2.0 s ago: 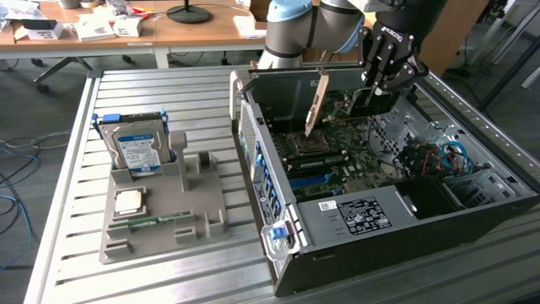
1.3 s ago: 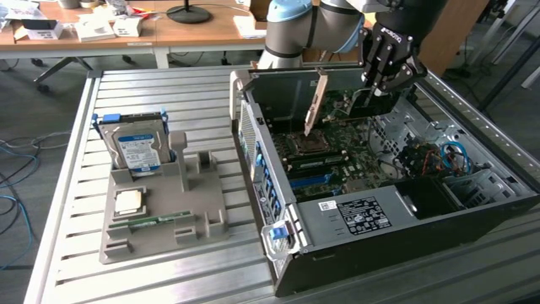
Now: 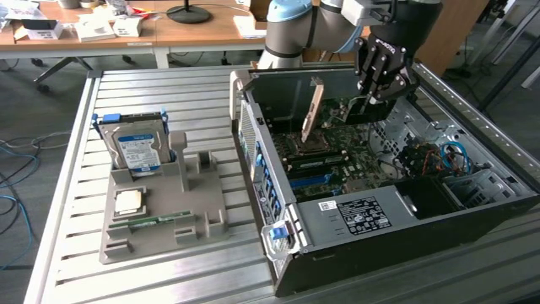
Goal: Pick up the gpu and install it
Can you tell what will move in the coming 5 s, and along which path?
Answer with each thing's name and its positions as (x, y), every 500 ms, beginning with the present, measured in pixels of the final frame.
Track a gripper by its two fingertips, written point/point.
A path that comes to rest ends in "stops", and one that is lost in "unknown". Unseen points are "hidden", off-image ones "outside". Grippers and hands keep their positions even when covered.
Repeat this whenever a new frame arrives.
graphics card with metal bracket: (348, 110) (346, 115) (344, 119) (343, 122) (341, 126) (340, 130) (339, 133) (338, 135) (337, 137) (334, 139) (332, 141)
gripper: (361, 103)/(366, 110) (359, 108)/(364, 114) (358, 112)/(362, 118) (356, 116)/(361, 122) (354, 120)/(359, 126) (353, 123)/(357, 129) (351, 127)/(356, 133) (350, 130)/(355, 136) (350, 130)/(354, 136) (348, 131)/(352, 137) (346, 135)/(350, 141)

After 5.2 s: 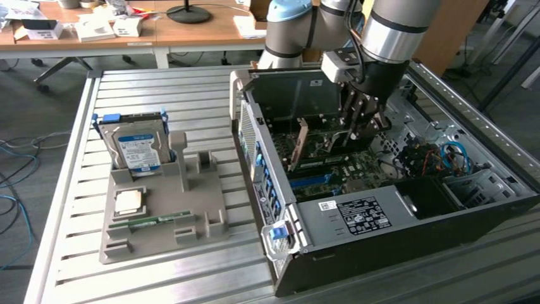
graphics card with metal bracket: (331, 143) (329, 146) (327, 149) (326, 151) (324, 152) (322, 154) (321, 155) (319, 156) (318, 158) stops
gripper: (345, 136)/(349, 142) (342, 140)/(346, 146) (341, 142)/(345, 148) (341, 143)/(344, 149) (338, 145)/(342, 151) (336, 147)/(339, 153) (334, 149)/(338, 155) (332, 151)/(336, 157) (331, 152)/(335, 158) (329, 152)/(333, 158) (327, 153)/(331, 159)

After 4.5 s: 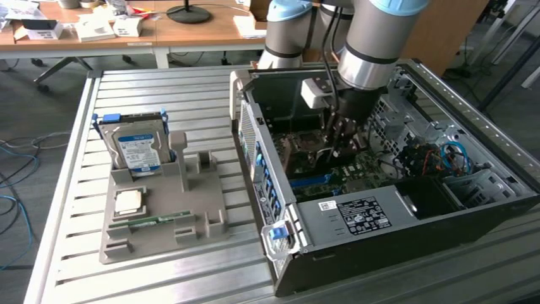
graphics card with metal bracket: (316, 159) (315, 159) (313, 160) (312, 160) (310, 161) (309, 162) stops
gripper: (329, 152)/(333, 158) (327, 153)/(331, 159) (326, 153)/(330, 159) (325, 154)/(328, 160) (323, 155)/(327, 161) (323, 156)/(326, 162) stops

